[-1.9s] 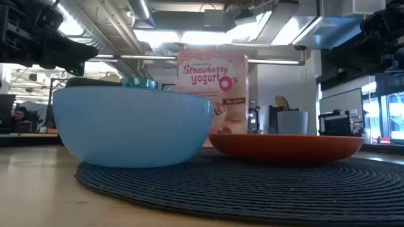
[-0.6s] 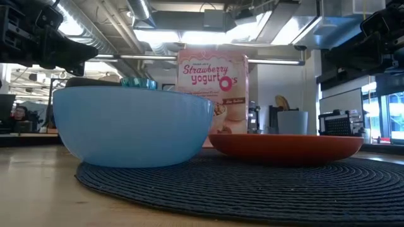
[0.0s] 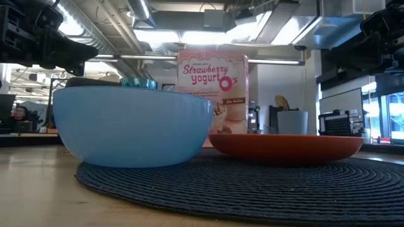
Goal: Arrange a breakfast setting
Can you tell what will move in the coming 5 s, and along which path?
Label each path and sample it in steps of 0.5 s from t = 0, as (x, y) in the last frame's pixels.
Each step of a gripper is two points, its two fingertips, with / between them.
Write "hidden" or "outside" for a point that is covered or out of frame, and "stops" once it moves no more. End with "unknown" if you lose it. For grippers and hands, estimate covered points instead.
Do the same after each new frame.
pink cereal box: (212, 99) (212, 99) (212, 99) (212, 99) (212, 99) (212, 99) (212, 99) (212, 99) (212, 99) (213, 99) (218, 75)
robot's left gripper: (98, 52)/(97, 52) (98, 52)/(97, 52) (99, 52)/(98, 52) (101, 50)/(100, 50) (99, 12)/(98, 11) (113, 38)/(112, 36) (136, 28)/(139, 21) (145, 51)/(150, 45) (144, 49)/(150, 46) (144, 47)/(151, 44) (145, 53)/(150, 50)
robot's right gripper: (325, 60)/(325, 60) (325, 60)/(325, 60) (323, 57)/(323, 57) (317, 61)/(317, 61) (312, 64)/(312, 64) (304, 47)/(309, 54) (258, 64)/(264, 70) (244, 65)/(246, 72) (236, 80)/(238, 87) (234, 89)/(235, 91) (240, 56)/(240, 56)

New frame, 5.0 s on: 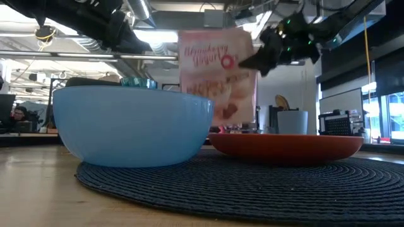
pink cereal box: (218, 78) (219, 32) (218, 20) (218, 11) (217, 9) (216, 8) (216, 13) (193, 0) (144, 0) (95, 4) (94, 12)
robot's left gripper: (144, 52)/(150, 50) (163, 49)/(168, 46) (171, 41)/(175, 38) (172, 34)/(176, 27) (180, 38)/(185, 32) (182, 35)/(184, 32) (173, 23)/(174, 21) outside outside outside outside
robot's right gripper: (239, 60)/(239, 60) (250, 5)/(250, 5) (245, 6)/(245, 6) outside outside outside outside outside outside/(264, 11) (267, 6)/(263, 21) (266, 15)/(263, 30)

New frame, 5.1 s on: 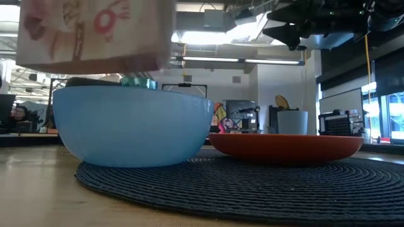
pink cereal box: (96, 14) (101, 15) (102, 19) (102, 22) (102, 20) (108, 17) (112, 15) (114, 14) (119, 13) (117, 15) (121, 16)
robot's right gripper: (266, 18)/(263, 32) (265, 19)/(263, 31) (265, 18)/(263, 30) (265, 18)/(263, 30) (260, 23)/(259, 35) (260, 21)/(258, 32) (261, 17)/(258, 30) (263, 1)/(257, 16) (263, 3)/(257, 18) (263, 2)/(257, 17) outside

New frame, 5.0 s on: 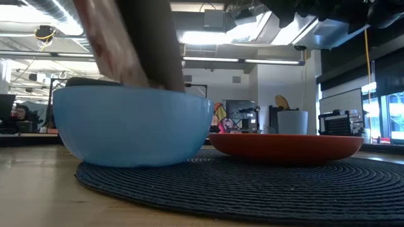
pink cereal box: (121, 16) (122, 15) (124, 19) (126, 22) (122, 23) (119, 24) (122, 26) (120, 27) (113, 28) (106, 29) (106, 27)

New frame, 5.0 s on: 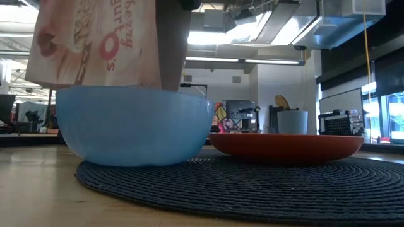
pink cereal box: (106, 27) (95, 26) (93, 17) (92, 7) (90, 6) (88, 7) (85, 8) (81, 11) (94, 16) (103, 19) (100, 13)
robot's left gripper: outside outside outside outside (78, 2)/outside outside outside outside outside outside outside
robot's right gripper: outside outside outside outside outside outside outside (144, 4)/outside outside outside outside

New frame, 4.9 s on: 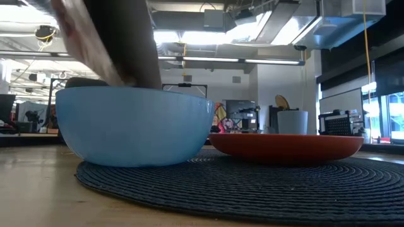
pink cereal box: (101, 14) (98, 8) (99, 9) (100, 11) (105, 8) (95, 18) hidden hidden hidden hidden (174, 0)
robot's right gripper: outside outside outside outside outside outside outside outside outside/(264, 5) outside outside

